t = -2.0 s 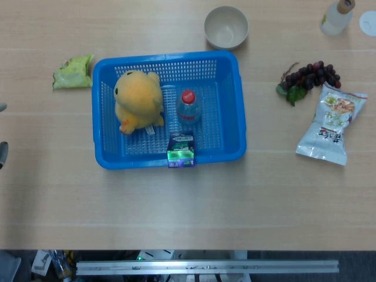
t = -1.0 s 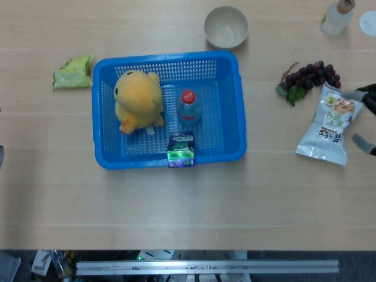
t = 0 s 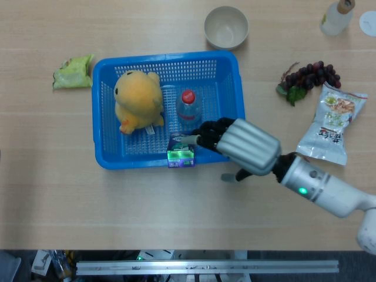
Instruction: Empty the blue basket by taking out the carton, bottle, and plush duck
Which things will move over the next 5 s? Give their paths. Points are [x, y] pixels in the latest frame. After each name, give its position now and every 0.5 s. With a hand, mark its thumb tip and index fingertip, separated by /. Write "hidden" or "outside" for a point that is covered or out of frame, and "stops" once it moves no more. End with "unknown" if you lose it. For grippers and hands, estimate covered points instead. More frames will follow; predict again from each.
purple and green carton: [181, 149] [179, 147] [185, 136] [223, 112] [286, 86] [287, 89] [276, 116] [270, 142] stops
right robot hand: [223, 177]/[183, 140] [183, 166]/[159, 146] [181, 155]/[169, 145] [223, 123]/[212, 113] [289, 89]/[280, 77] [289, 96]/[280, 81] [284, 118]/[259, 63] [269, 123]/[241, 65] [230, 124]/[200, 80] [210, 123]/[180, 83] [201, 125]/[174, 88]

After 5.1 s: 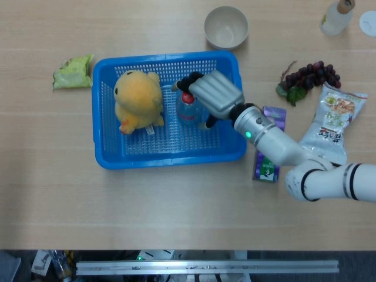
clear bottle with red cap: [189, 107] [191, 103] [217, 80] [282, 62] [281, 81] [259, 76] [250, 67] stops
yellow plush duck: [139, 101] [140, 102] [139, 101] [139, 101] [139, 101] [139, 101] [139, 101] [139, 101] [139, 101] [142, 105] [146, 110]
left robot hand: outside outside outside outside [1, 158]/[0, 120] [2, 156]/[2, 117] [15, 143]/[17, 104] [59, 135]/[61, 85] [103, 126]/[112, 71] [129, 118]/[142, 71] [146, 114]/[157, 80]
right robot hand: [200, 126]/[173, 89] [197, 114]/[181, 89] [225, 92]/[209, 64] [290, 76]/[279, 42] [291, 94]/[280, 61] [290, 93]/[278, 43] [320, 84]/[311, 30] outside outside outside outside

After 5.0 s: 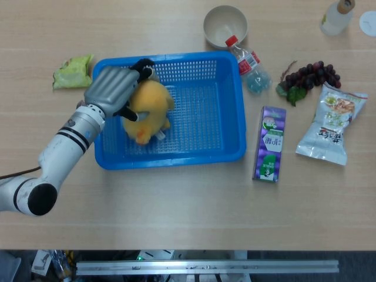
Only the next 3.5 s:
yellow plush duck: [146, 110] [133, 105] [75, 77] [47, 97] [53, 111] [64, 114] stops
left robot hand: [146, 114]/[157, 80] [132, 104]/[135, 71] [72, 79]/[70, 41] [47, 99]/[45, 64] [51, 113]/[49, 68] [50, 112]/[43, 54] [30, 124]/[15, 65] [17, 147]/[1, 91]

